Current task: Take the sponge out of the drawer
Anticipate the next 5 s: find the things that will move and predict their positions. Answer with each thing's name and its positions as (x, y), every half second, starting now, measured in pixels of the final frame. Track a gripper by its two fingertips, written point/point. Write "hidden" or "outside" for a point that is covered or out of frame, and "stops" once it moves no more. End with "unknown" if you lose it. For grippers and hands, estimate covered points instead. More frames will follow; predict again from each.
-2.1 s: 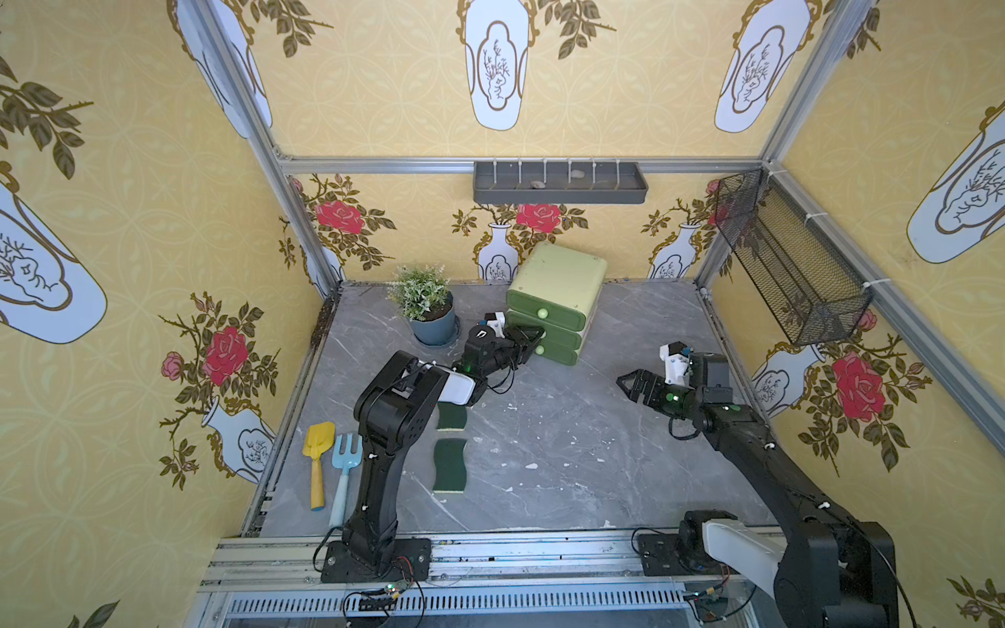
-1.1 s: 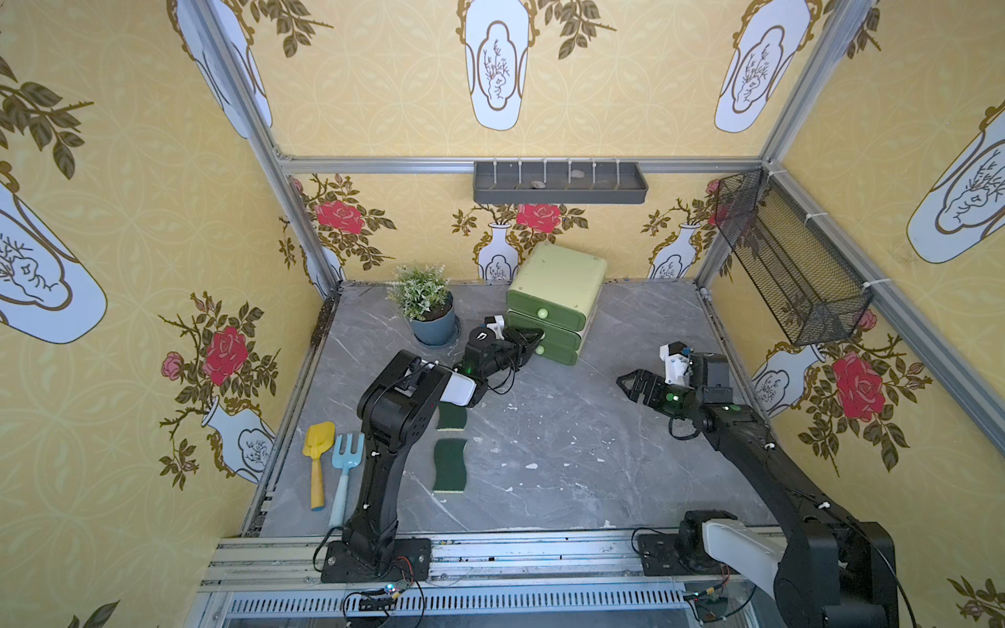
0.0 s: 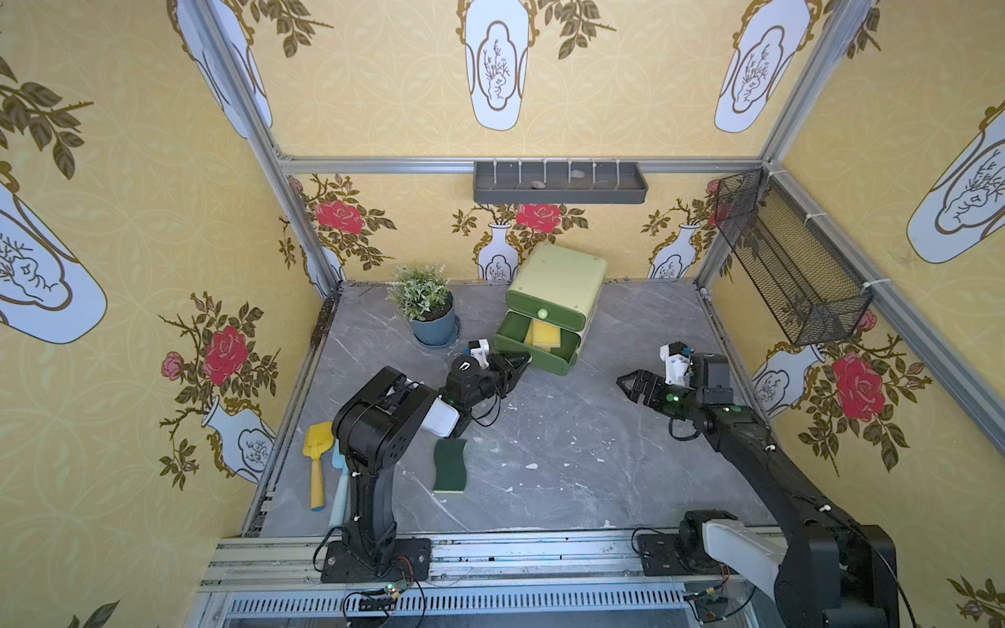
robot's left gripper: (528, 362)/(529, 356) (525, 371)/(526, 365) (524, 377)/(526, 365) (515, 384)/(519, 366) (505, 372)/(520, 356) (474, 363)/(509, 354) (433, 356)/(479, 356) (435, 357)/(480, 372) stops
robot's right gripper: (618, 381)/(645, 393) (618, 381)/(645, 393) (618, 381)/(645, 393) (618, 376)/(645, 388) (602, 369)/(632, 378) (558, 363)/(593, 364) (538, 356)/(575, 355) (532, 344)/(569, 345) (527, 342)/(564, 345) (524, 342)/(560, 346) (532, 341)/(557, 344)

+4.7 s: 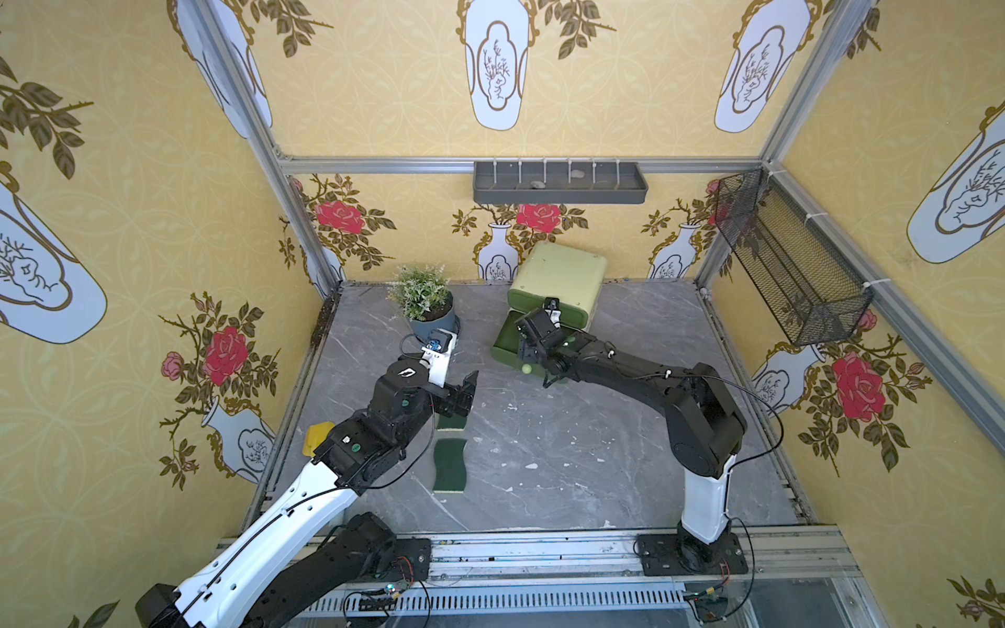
yellow sponge: hidden hidden (537, 338) (537, 338) (534, 340) (520, 352) (500, 377) (488, 398) stops
robot's left gripper: (432, 355)/(476, 373) (431, 355)/(476, 372) (428, 354)/(473, 372) (417, 357)/(463, 373) (415, 358)/(461, 374) (414, 358)/(461, 374) (407, 357)/(455, 372) stops
robot's right gripper: (528, 342)/(558, 345) (533, 341)/(556, 343) (537, 338)/(558, 341) (535, 340)/(556, 343) (532, 347)/(553, 350) (516, 360)/(538, 361) (492, 392)/(514, 393) (481, 409)/(503, 412) (481, 413)/(504, 416) (478, 414)/(504, 418) (472, 409)/(507, 415)

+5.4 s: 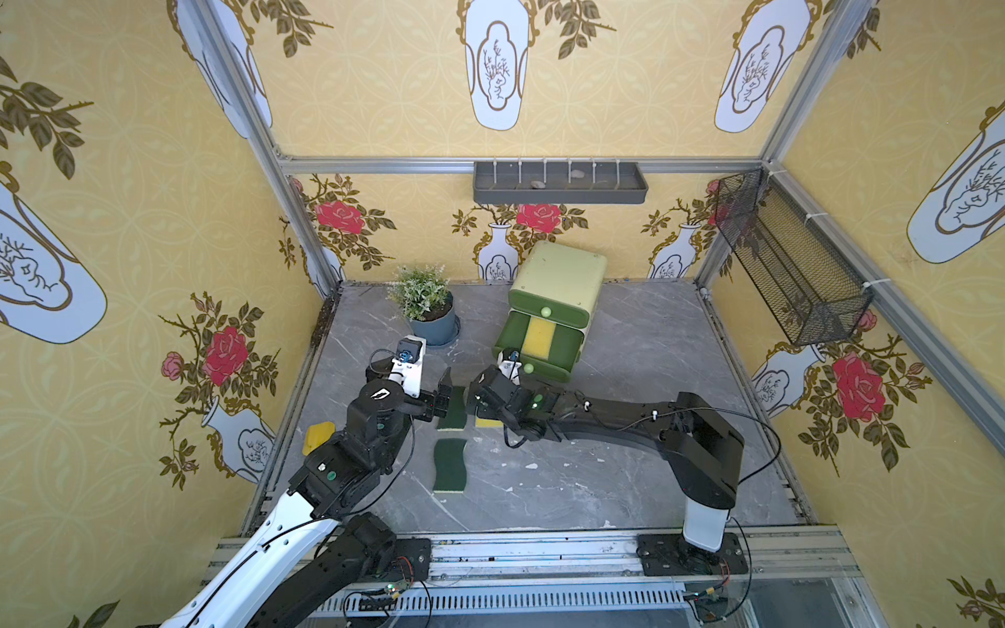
robot's right gripper: (472, 391)/(510, 396) (505, 354)/(543, 362) (538, 337)/(573, 349) (540, 333)/(564, 342) (538, 327)/(557, 335) (531, 327)/(556, 334) (520, 335)/(550, 341) (530, 338)/(554, 344) (532, 341)/(552, 347) (534, 341)/(547, 346) (541, 343)/(542, 343)

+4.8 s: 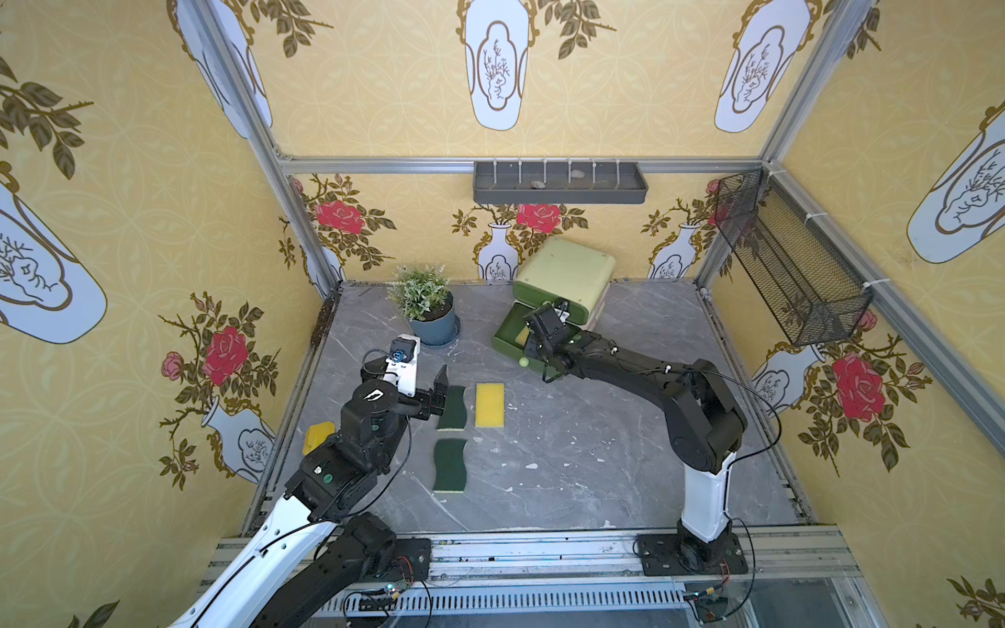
robot's left gripper: (395, 355)/(445, 367) (394, 355)/(444, 367) (394, 355)/(444, 366) (416, 354)/(462, 370) (475, 319)/(514, 340) (505, 313)/(540, 333) (515, 319)/(547, 339) (519, 332)/(548, 353) (517, 335)/(547, 356) (513, 335)/(543, 356) (505, 331)/(538, 349)
robot's right gripper: (538, 342)/(542, 344) (544, 341)/(545, 341) (538, 332)/(548, 336) (530, 326)/(551, 332) (556, 330)/(590, 336) (618, 349)/(652, 363) (621, 357)/(652, 372) (619, 356)/(649, 371) stops

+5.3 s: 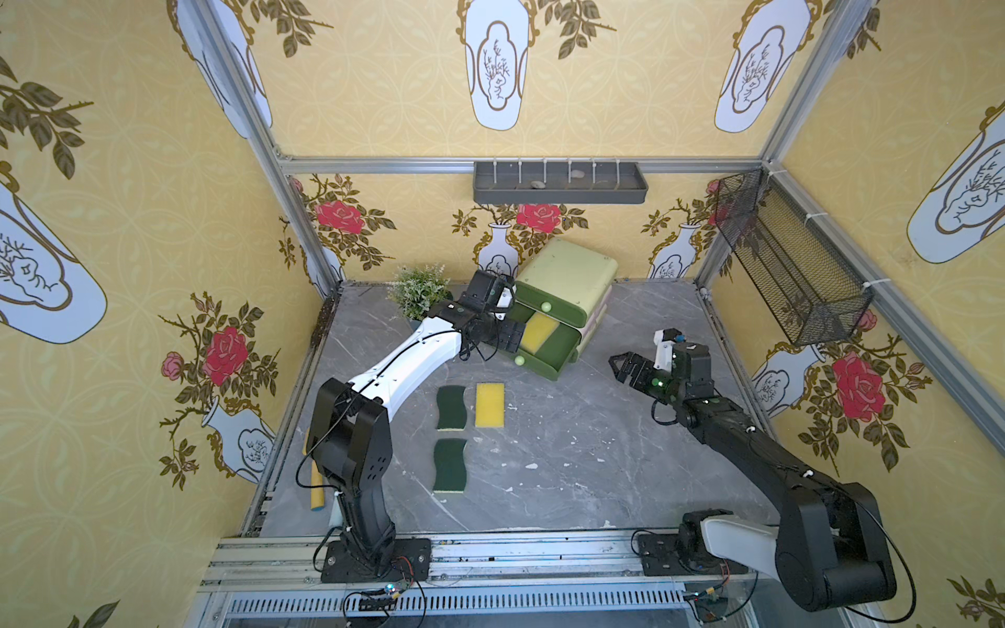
robot's left gripper: (488, 325)/(521, 337) (480, 317)/(504, 325) (489, 314)/(507, 320) (494, 318)/(507, 323) (497, 321)/(504, 323) (497, 322)/(498, 322) (494, 327)/(495, 328) (489, 324)/(498, 328) (490, 307)/(514, 318) (510, 316)/(539, 338) (515, 323)/(543, 345)

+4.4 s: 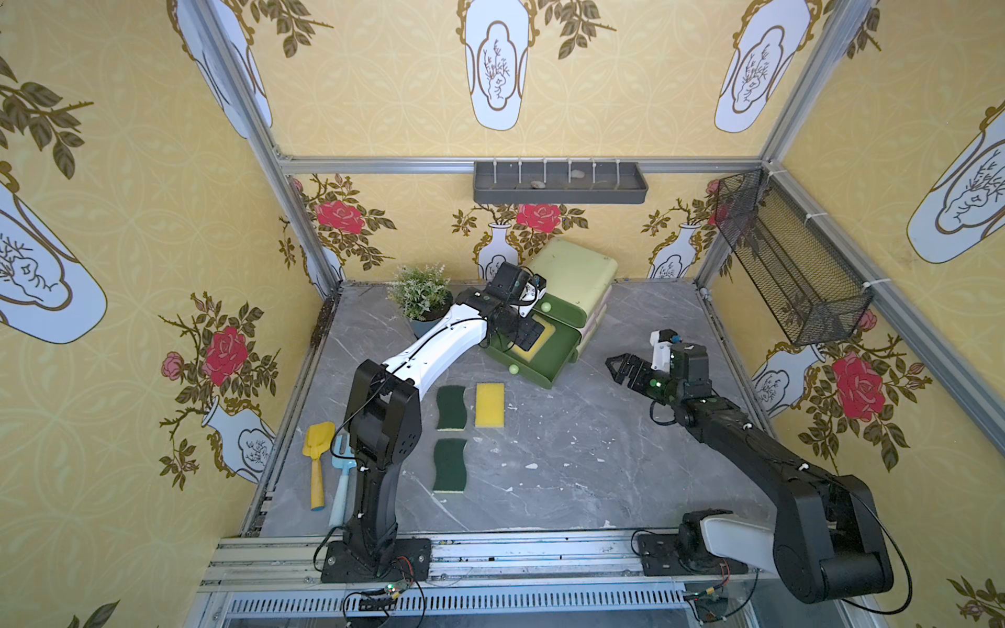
robot's left gripper: (509, 315)/(537, 336) (514, 323)/(542, 345) (514, 327)/(542, 348) (516, 329)/(544, 349) (515, 331)/(543, 350) (509, 336)/(538, 354) (509, 336)/(537, 353) (512, 339)/(533, 351) (521, 341)/(523, 342) (520, 335)/(522, 336) (519, 328)/(521, 328)

